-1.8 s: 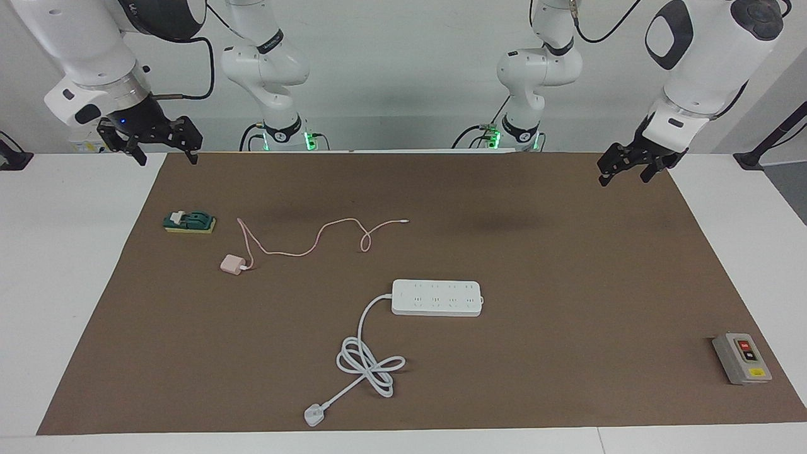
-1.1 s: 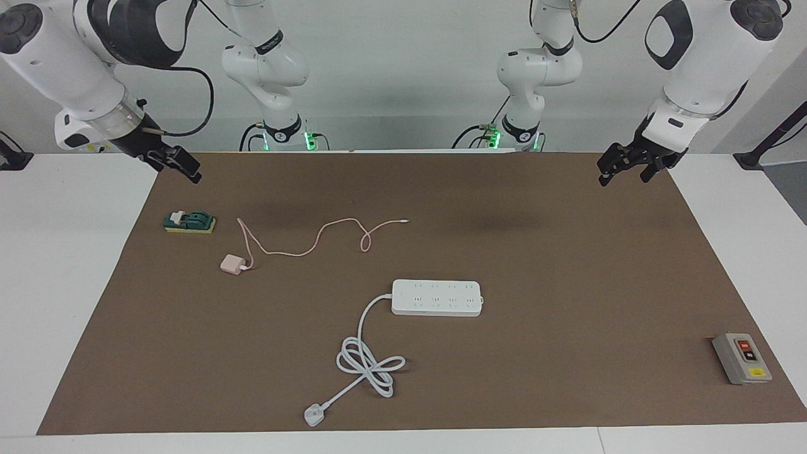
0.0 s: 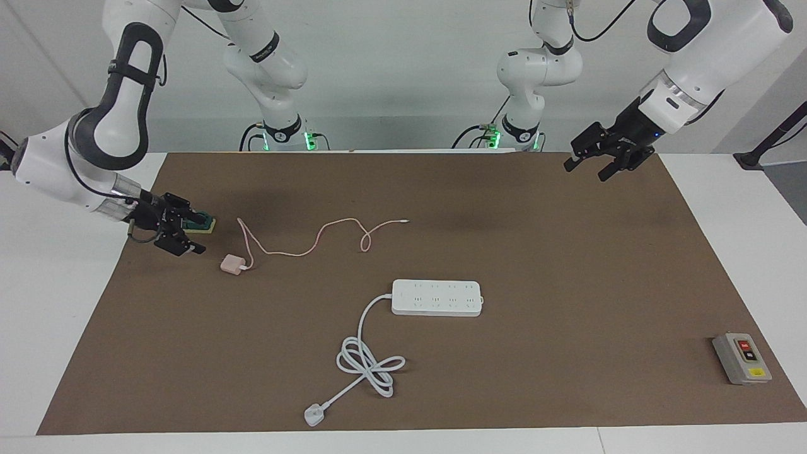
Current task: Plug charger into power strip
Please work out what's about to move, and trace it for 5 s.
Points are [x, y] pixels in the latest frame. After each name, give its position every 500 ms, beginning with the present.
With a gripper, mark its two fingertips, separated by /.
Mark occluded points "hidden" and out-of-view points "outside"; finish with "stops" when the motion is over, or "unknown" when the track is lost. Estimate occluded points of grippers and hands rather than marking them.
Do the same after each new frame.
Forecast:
pink charger with cable: [232, 265] [232, 265] [232, 265] [232, 265] [232, 265] [232, 265] [234, 265] [244, 264] [276, 261] [329, 251] [375, 244]
robot's left gripper: [570, 168]/[601, 176] [530, 158]/[545, 182] [498, 184]/[496, 213] [464, 224]/[454, 248] [425, 234]/[420, 254] [418, 241]/[417, 262] [417, 238]/[415, 260] [420, 238]/[418, 260] [431, 237]/[427, 260] [445, 237]/[440, 261] [441, 235]/[435, 259]
robot's right gripper: [203, 223]/[203, 250] [212, 239]/[208, 268] [224, 245]/[218, 274] [235, 251]/[229, 280] [237, 253]/[230, 280] [238, 255]/[232, 279] [238, 260]/[234, 275] [248, 261]/[245, 276] [277, 257]/[275, 273] [331, 244]/[332, 261] [376, 239]/[378, 255]

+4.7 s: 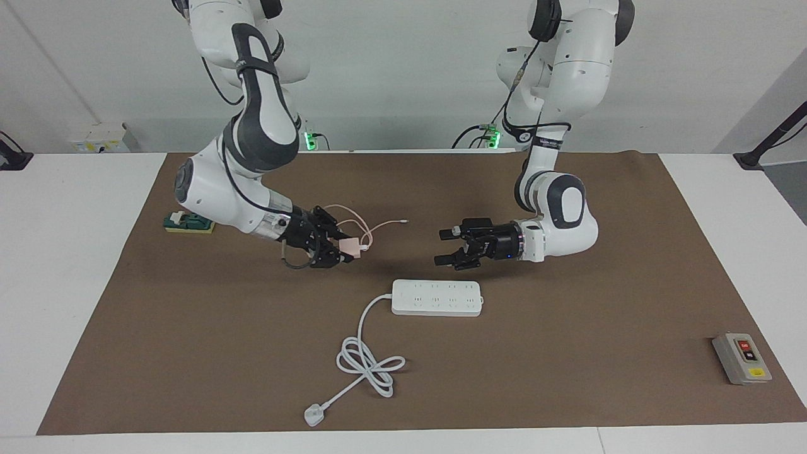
pink charger with cable: [349, 247] [386, 242] [400, 245] [415, 248] [418, 250] [417, 251] [415, 250] [426, 256] [457, 268] [488, 260] [521, 242]
robot's left gripper: [443, 236]/[438, 260] [438, 234]/[433, 259] [433, 231]/[429, 255] [430, 231]/[427, 256] [426, 233]/[425, 256] [420, 244]/[419, 252] [417, 242]/[417, 251] [426, 248]/[426, 256] [457, 264]/[459, 271] [487, 253]/[492, 258] [519, 234]/[526, 235]
robot's right gripper: [349, 242]/[351, 259] [385, 238]/[387, 255] [416, 242]/[418, 257] [417, 244]/[419, 260] [416, 246]/[417, 262] [417, 246]/[418, 262] [417, 240]/[418, 265] [401, 236]/[402, 271] [349, 224]/[345, 261] [314, 211]/[309, 248] [271, 200]/[276, 231]

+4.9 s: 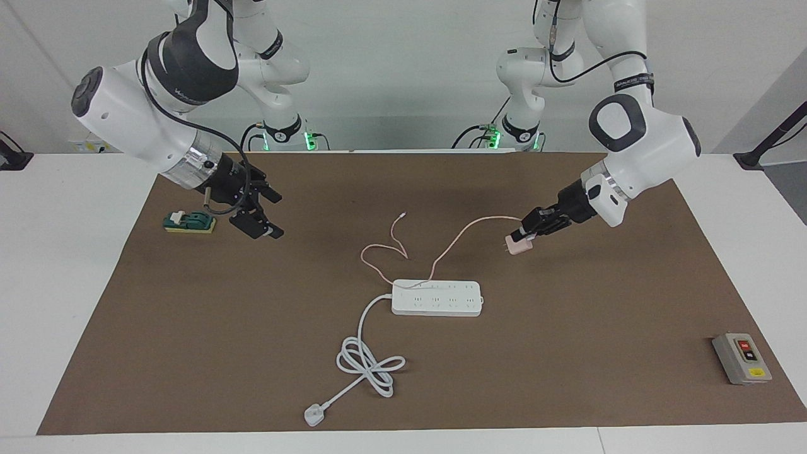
pink charger with cable: [518, 243] [540, 236] [553, 241] [552, 241] [534, 251] [502, 272] [494, 281] [481, 277] [472, 274] stops
robot's left gripper: [516, 237]/[523, 238] [539, 232]/[547, 231] [549, 239]/[555, 234] [548, 241]/[553, 234] [533, 252]/[534, 242] [493, 278]/[491, 267] [494, 287]/[492, 276] [474, 281]/[473, 270] [469, 277]/[469, 267] stops
robot's right gripper: [276, 201]/[279, 233] [236, 197]/[261, 215] [197, 198]/[237, 202] [176, 179]/[222, 179] [176, 163]/[222, 162] stops

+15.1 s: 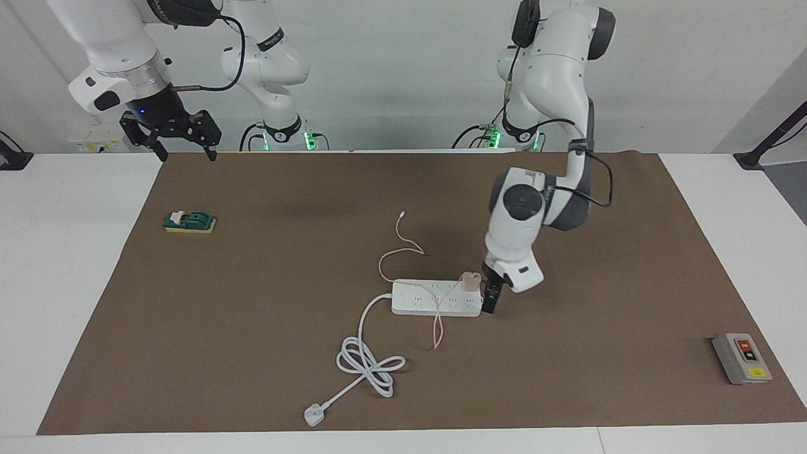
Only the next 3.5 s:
robot's left gripper: [493, 311]/[500, 282] [519, 316]/[525, 286] [557, 297]/[569, 269] [593, 262]/[618, 242] [619, 209]/[654, 197] [627, 173]/[663, 164] [606, 175]/[643, 171] [599, 176]/[638, 174]

